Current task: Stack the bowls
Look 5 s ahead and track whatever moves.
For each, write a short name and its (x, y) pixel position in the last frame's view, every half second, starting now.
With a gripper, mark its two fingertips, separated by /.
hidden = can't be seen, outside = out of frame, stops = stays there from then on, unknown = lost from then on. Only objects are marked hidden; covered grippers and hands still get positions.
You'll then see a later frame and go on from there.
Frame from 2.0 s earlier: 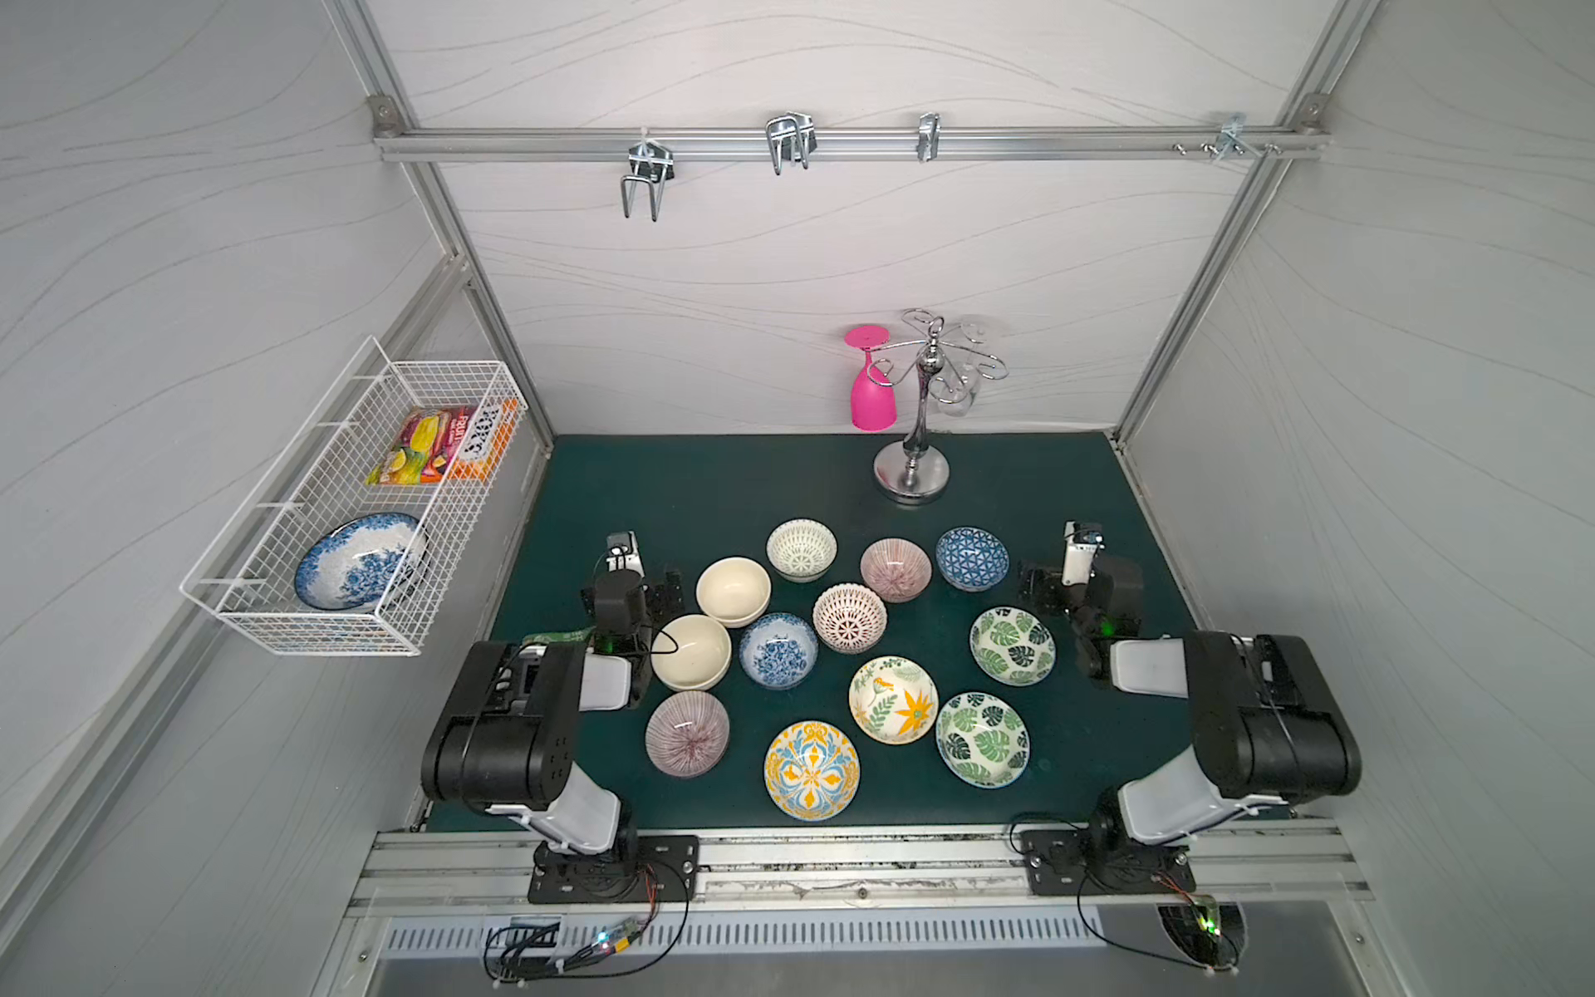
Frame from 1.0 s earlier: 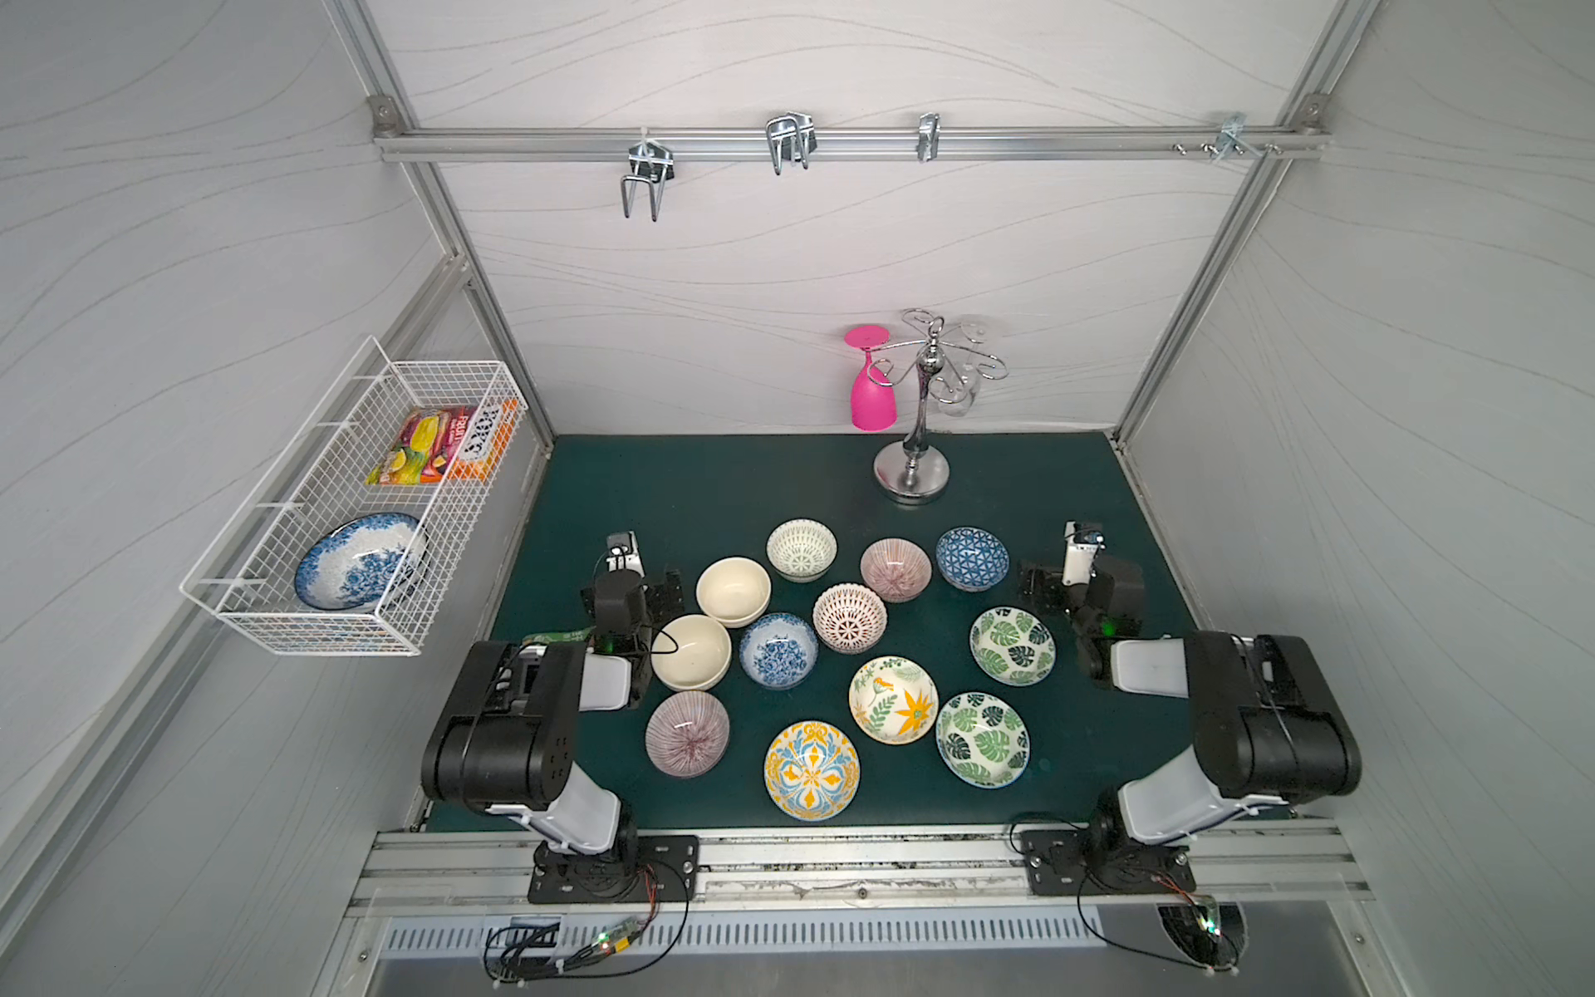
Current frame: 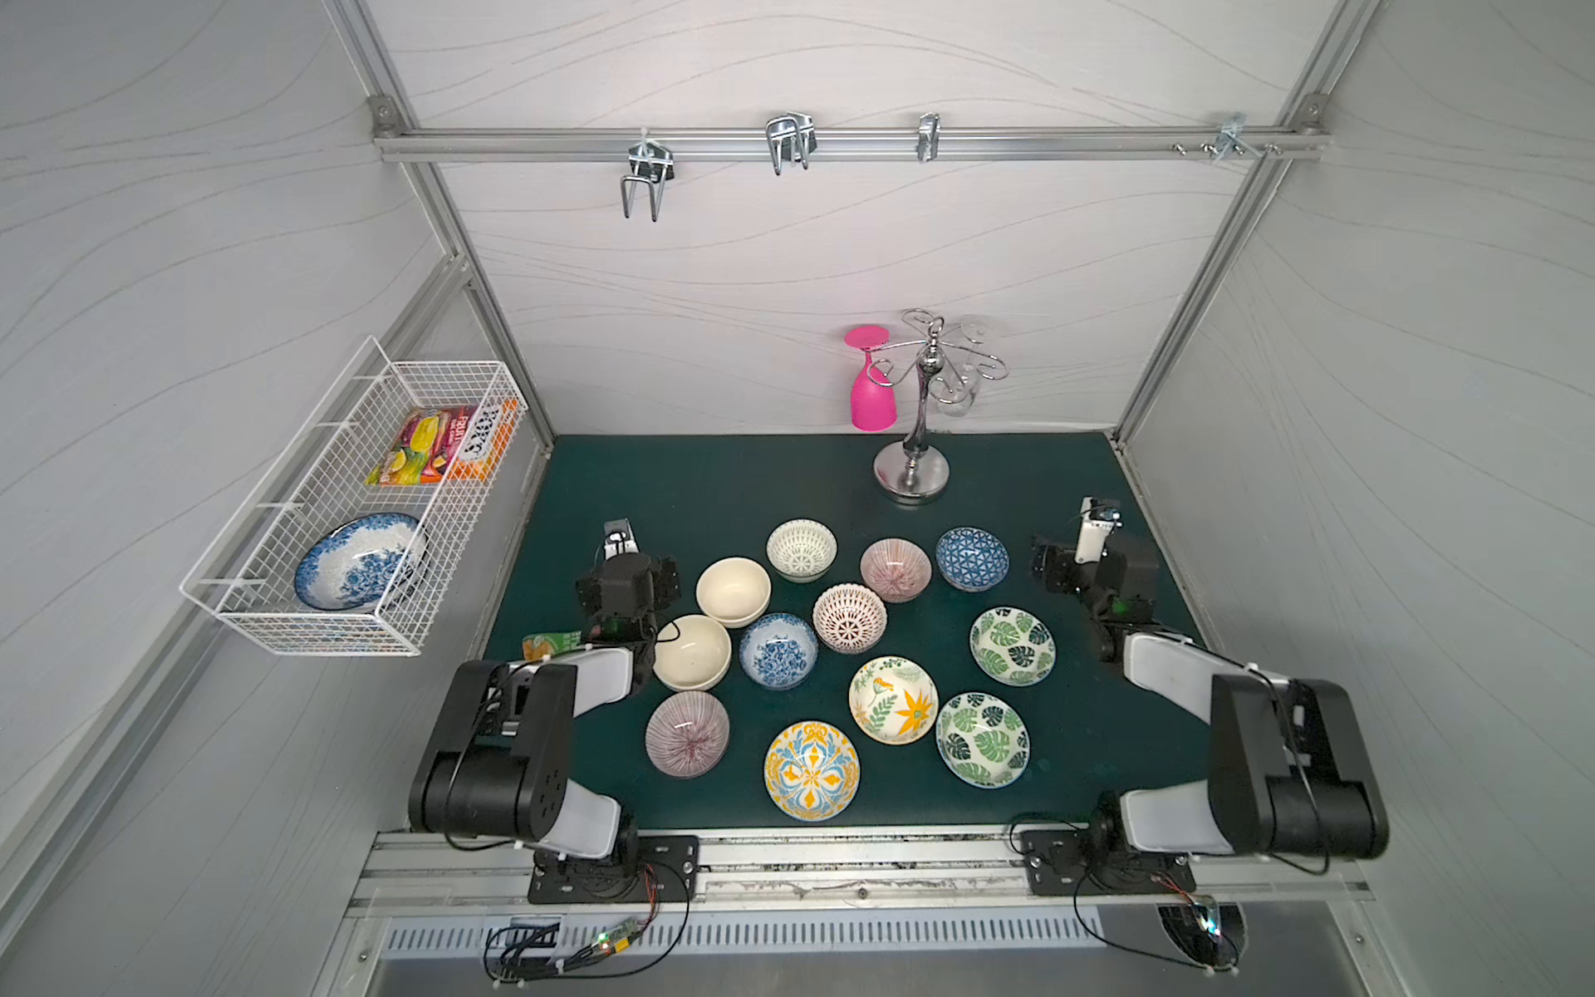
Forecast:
robot's left gripper: (598, 570)/(659, 557) (540, 536)/(603, 498) (605, 587)/(667, 549) (750, 541)/(790, 530) (758, 554)/(790, 546) (762, 545)/(776, 542) (768, 537)/(771, 536) (761, 542)/(764, 540) (759, 542)/(776, 535) (741, 527)/(792, 505) (697, 590)/(752, 565)
robot's right gripper: (1032, 539)/(1091, 544) (1096, 482)/(1158, 510) (990, 561)/(1044, 579) (934, 579)/(994, 589) (916, 571)/(968, 578) (920, 586)/(970, 594) (915, 603)/(963, 613) (893, 604)/(930, 618) (884, 615)/(914, 628) (876, 610)/(898, 619) (877, 624)/(880, 625)

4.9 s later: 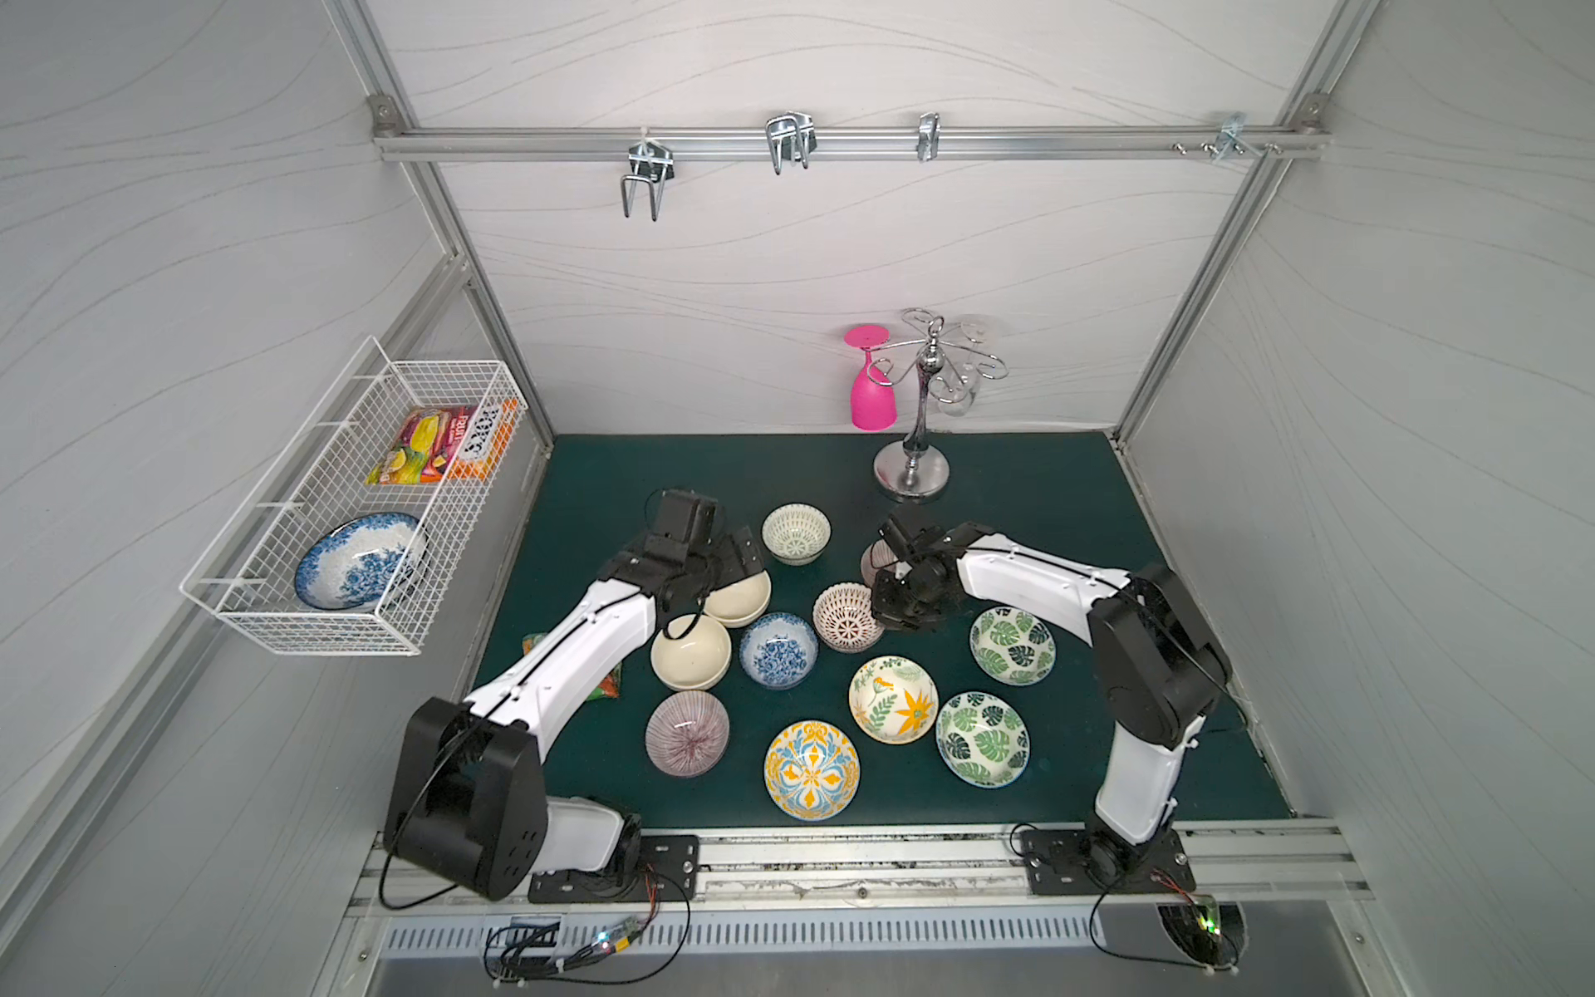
white bowl with maroon lattice pattern: (850, 618) (843, 597) (821, 528) (801, 522) stops
pink patterned bowl: (895, 571) (895, 571) (895, 571) (895, 571) (895, 571) (895, 571) (895, 571) (895, 571) (893, 566) (878, 550) (870, 539)
robot's left gripper: (701, 574)/(756, 550) (689, 615)/(743, 589) (684, 622)/(735, 593) (683, 627)/(734, 597) (686, 626)/(736, 596) (688, 627)/(738, 597) (689, 629)/(739, 599) (689, 631)/(739, 600) (685, 632)/(735, 600) (683, 632)/(732, 599) (650, 662)/(701, 617)
robot's right gripper: (877, 623)/(883, 625) (874, 608)/(879, 609) (848, 521)/(852, 521) (829, 525)/(833, 526) (831, 529)/(835, 529) (810, 522)/(840, 526) (889, 520)/(922, 531) (909, 568)/(937, 580) (910, 579)/(929, 588) (906, 564)/(909, 565) (883, 545)/(907, 555)

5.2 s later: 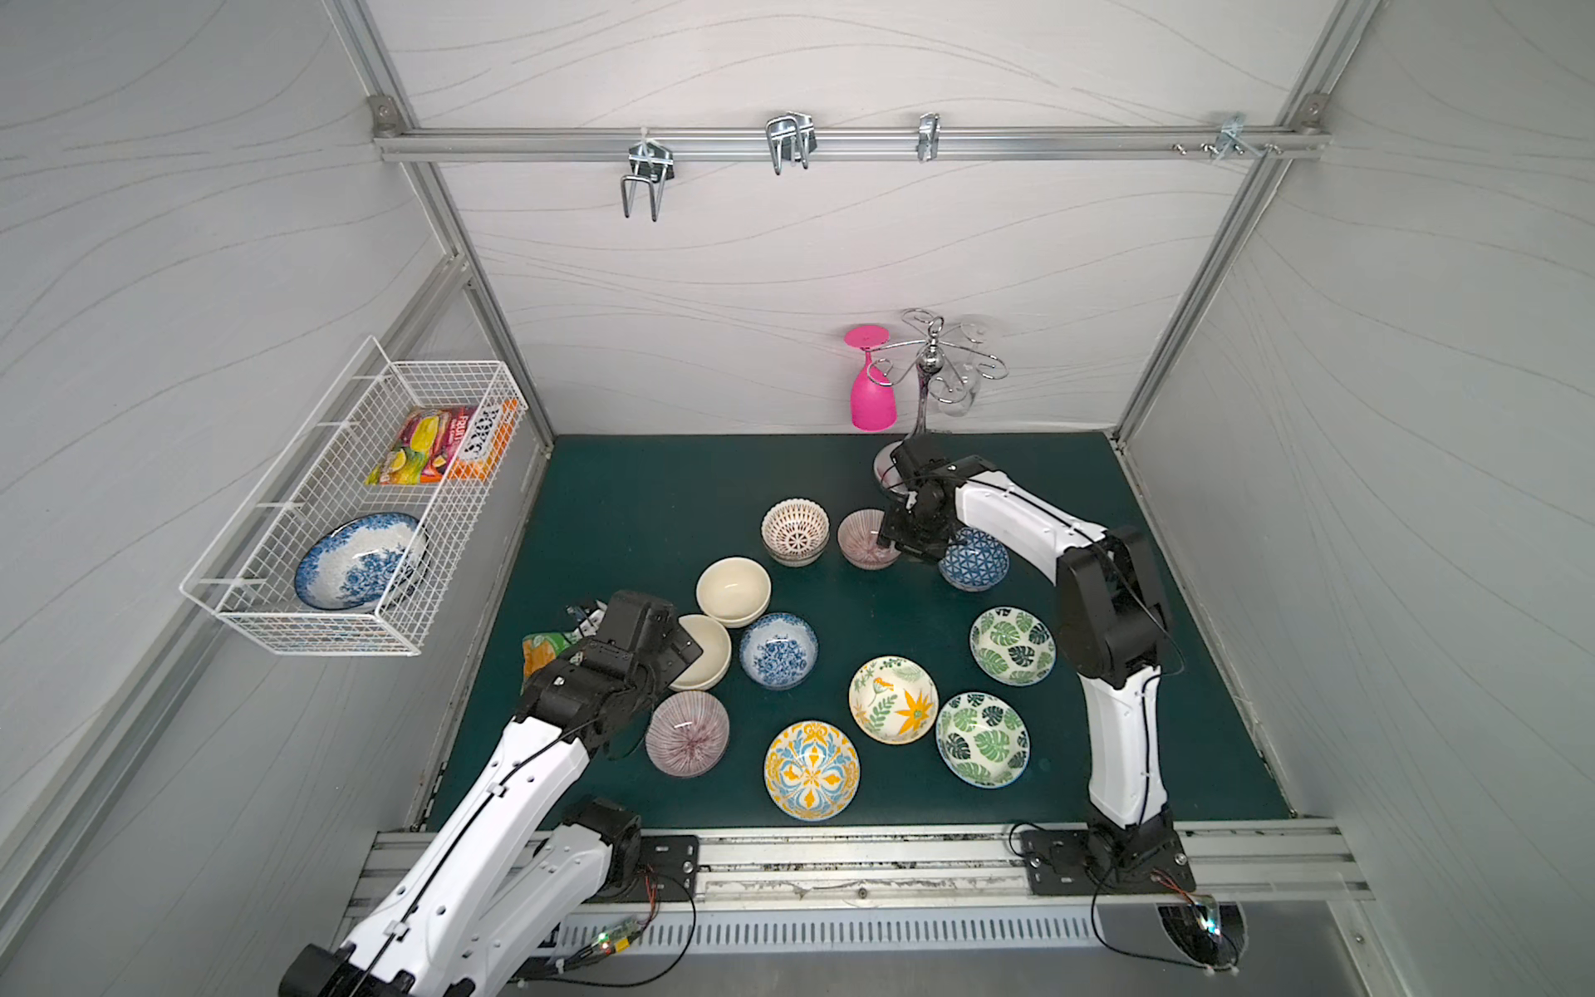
mauve striped bowl: (688, 733) (688, 733) (688, 733) (696, 733) (702, 732) (705, 730) (757, 671) (803, 621) (833, 594) (862, 562) (889, 509)
robot's left gripper: (632, 689)/(684, 640) (624, 750)/(675, 699) (644, 766)/(681, 730) (656, 759)/(676, 739) (671, 754)/(675, 750) (673, 758)/(678, 754) (726, 672)/(730, 670) (769, 634)/(774, 632) (796, 607)/(801, 606) (796, 587)/(857, 567) (727, 643)/(784, 623)
robot's right gripper: (878, 545)/(907, 556) (911, 558)/(950, 569) (972, 576)/(1029, 601) (921, 600)/(980, 615) (896, 595)/(955, 607) (846, 618)/(904, 621) (809, 622)/(849, 620) (837, 606)/(864, 609) (860, 596)/(865, 596) (893, 569)/(897, 570) (911, 515)/(915, 517)

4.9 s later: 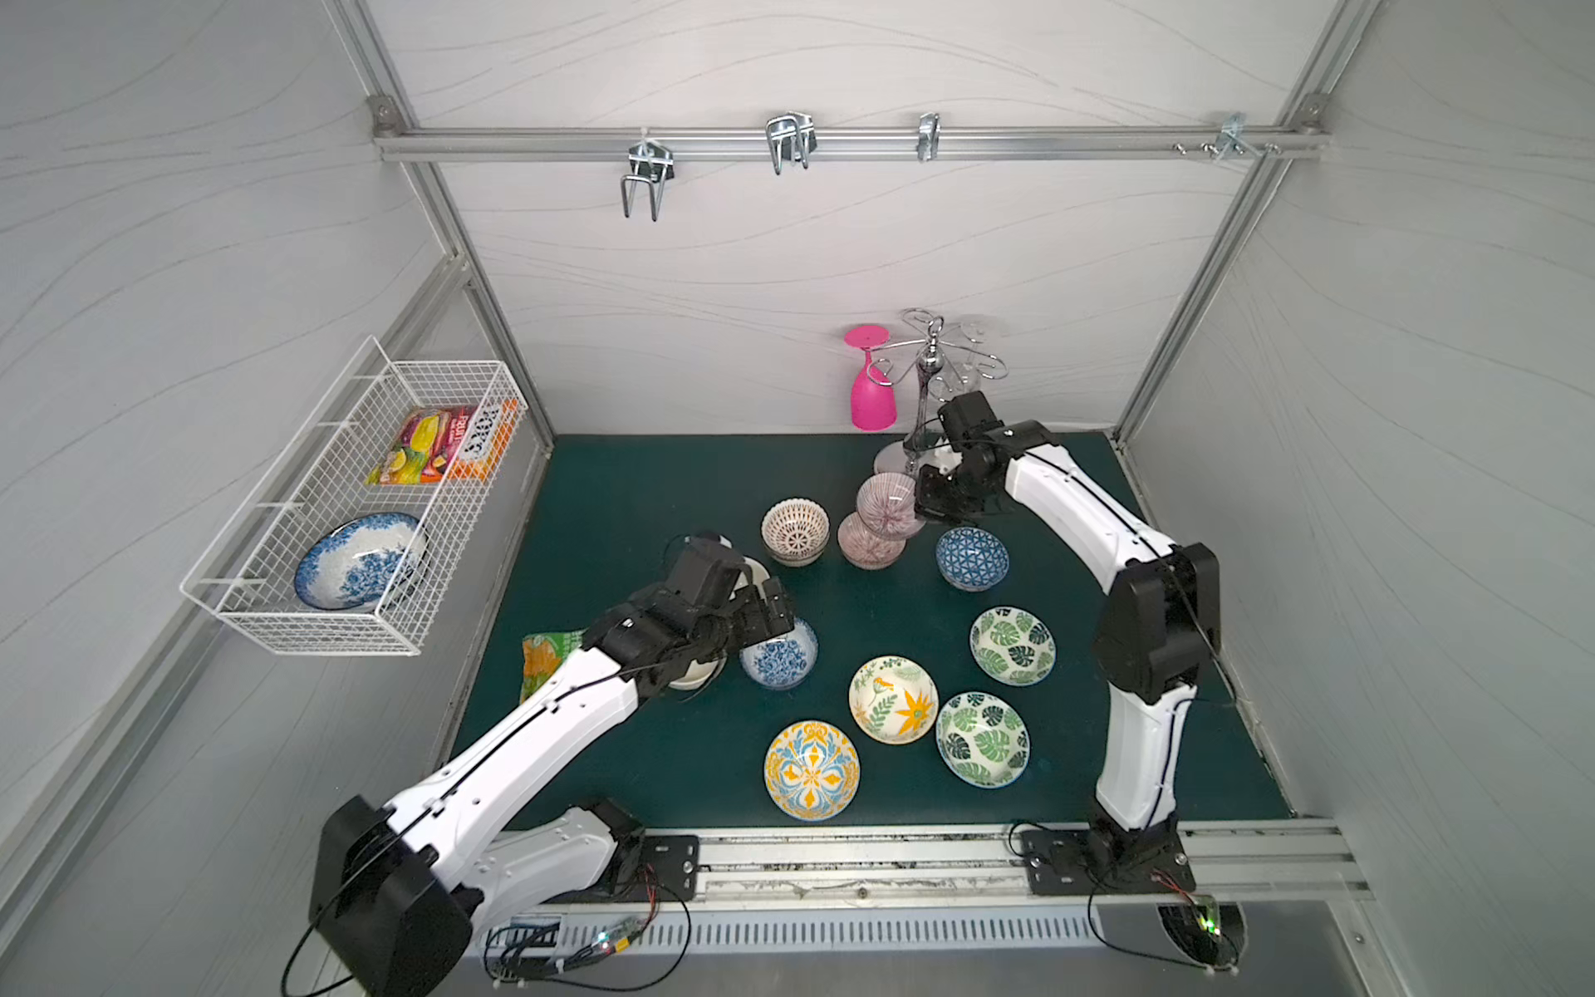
mauve striped bowl: (892, 506) (875, 523) (873, 531) stops
dark blue patterned bowl: (972, 558) (972, 558) (972, 558) (972, 558) (972, 558) (972, 558) (961, 548) (944, 538) stops
robot's left gripper: (738, 628)/(796, 606) (708, 674)/(759, 658) (710, 679)/(761, 661) (712, 680)/(764, 663) (724, 687)/(777, 672) (725, 684)/(777, 670) (726, 684)/(777, 670) (726, 684)/(775, 670) (730, 680)/(776, 667) (737, 674)/(766, 664) (754, 669)/(758, 668)
robot's right gripper: (915, 516)/(919, 517) (901, 530)/(906, 531) (888, 536)/(900, 538) (889, 526)/(925, 534) (991, 532)/(1025, 551) (995, 564)/(1015, 575) (995, 560)/(998, 561) (965, 547)/(968, 549) (962, 556)/(974, 562) (963, 546)/(996, 563) (980, 540)/(1025, 564)

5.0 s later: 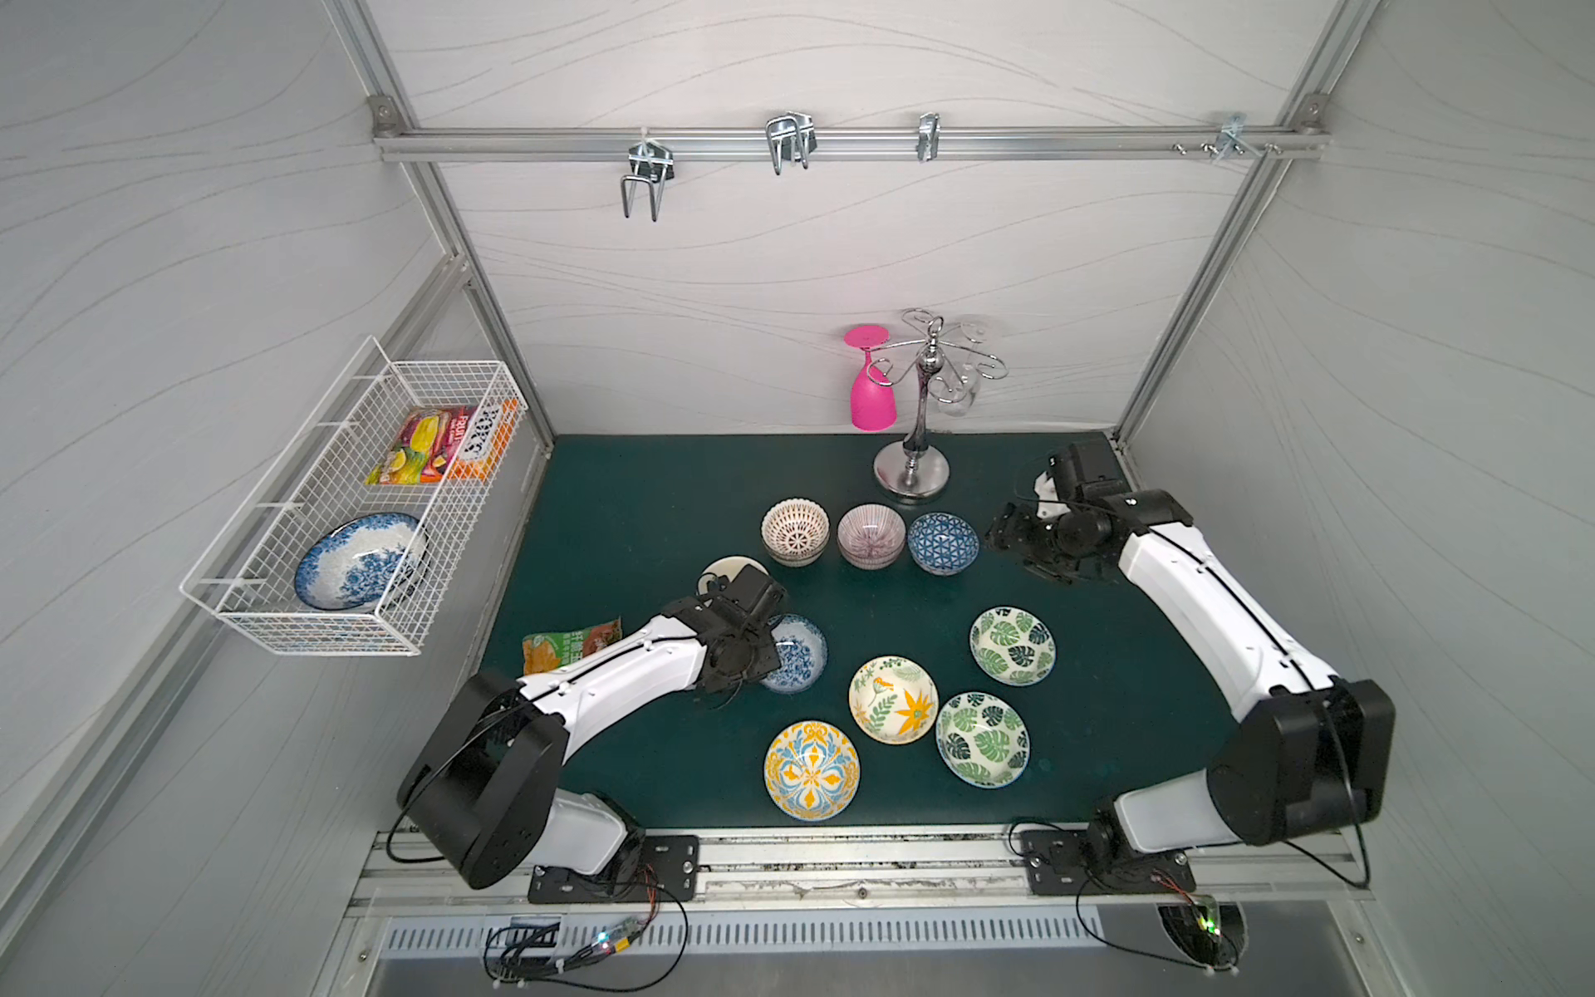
blue and white floral bowl: (788, 653) (855, 611) (922, 568) (958, 521) (949, 516) (945, 528) stops
green leaf-patterned bowl: (1012, 646) (1012, 646) (1012, 646) (1012, 646) (1012, 646) (1012, 646) (1012, 646) (1012, 646) (1012, 646) (1012, 646) (965, 613)
robot's left gripper: (754, 669)/(758, 668) (763, 654)/(768, 653) (879, 570)/(884, 569) (918, 528)/(922, 527) (919, 527)/(923, 526) (916, 536)/(920, 535) (915, 540)/(929, 536) (923, 534)/(953, 522) (917, 527)/(961, 512) (831, 593)/(875, 586) (739, 655)/(803, 654)
robot's right gripper: (980, 540)/(1025, 564) (1013, 541)/(1059, 581) (1034, 545)/(1086, 584) (1046, 547)/(1096, 588) (1043, 554)/(1094, 595) (1040, 560)/(1091, 601) (1040, 564)/(1091, 605) (1059, 584)/(1104, 634) (1033, 627)/(1069, 677) (1022, 652)/(1041, 671) (988, 633)/(992, 636)

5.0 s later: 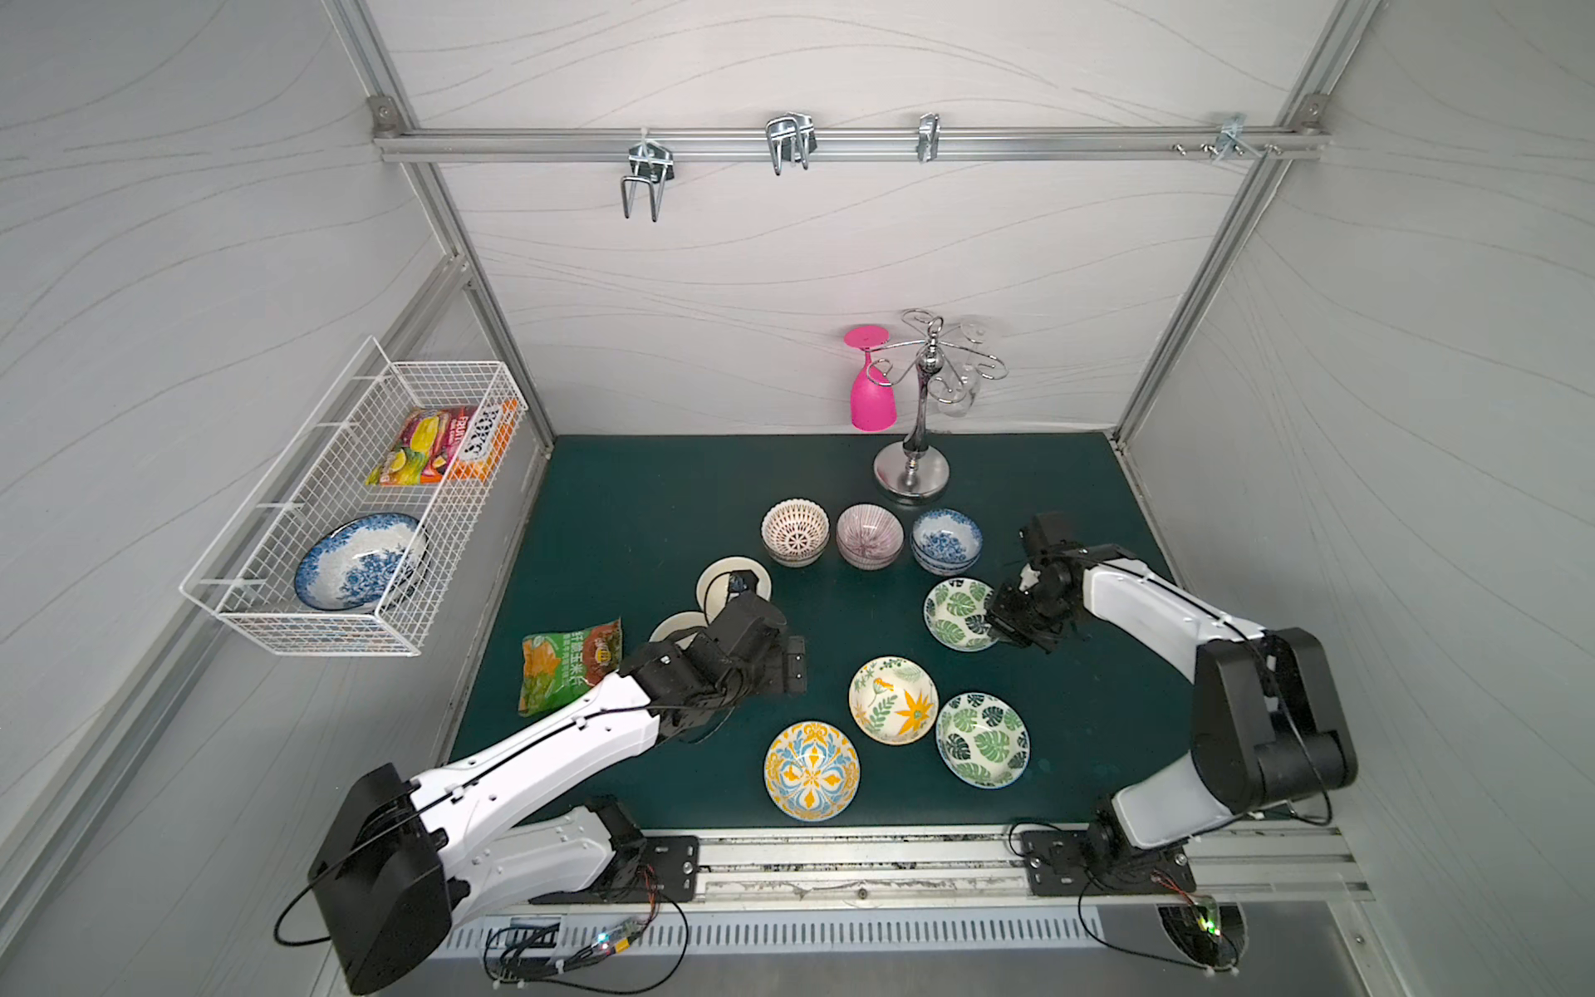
green leaf-patterned bowl: (964, 613) (917, 598) stops
green leaf-patterned bowl: (982, 740) (982, 740) (982, 740) (982, 740) (982, 740) (981, 737) (988, 721) (982, 665) (940, 591) (927, 591) (917, 591)
robot's right gripper: (988, 633)/(992, 636) (945, 615)/(948, 617) (937, 602)/(971, 623) (987, 660)/(1027, 685) (994, 735)/(1032, 755) (1008, 748)/(1028, 760) (1017, 741)/(1021, 744) (1027, 685)/(1030, 687) (965, 594)/(968, 596) (943, 589)/(946, 590) (943, 602)/(951, 606)

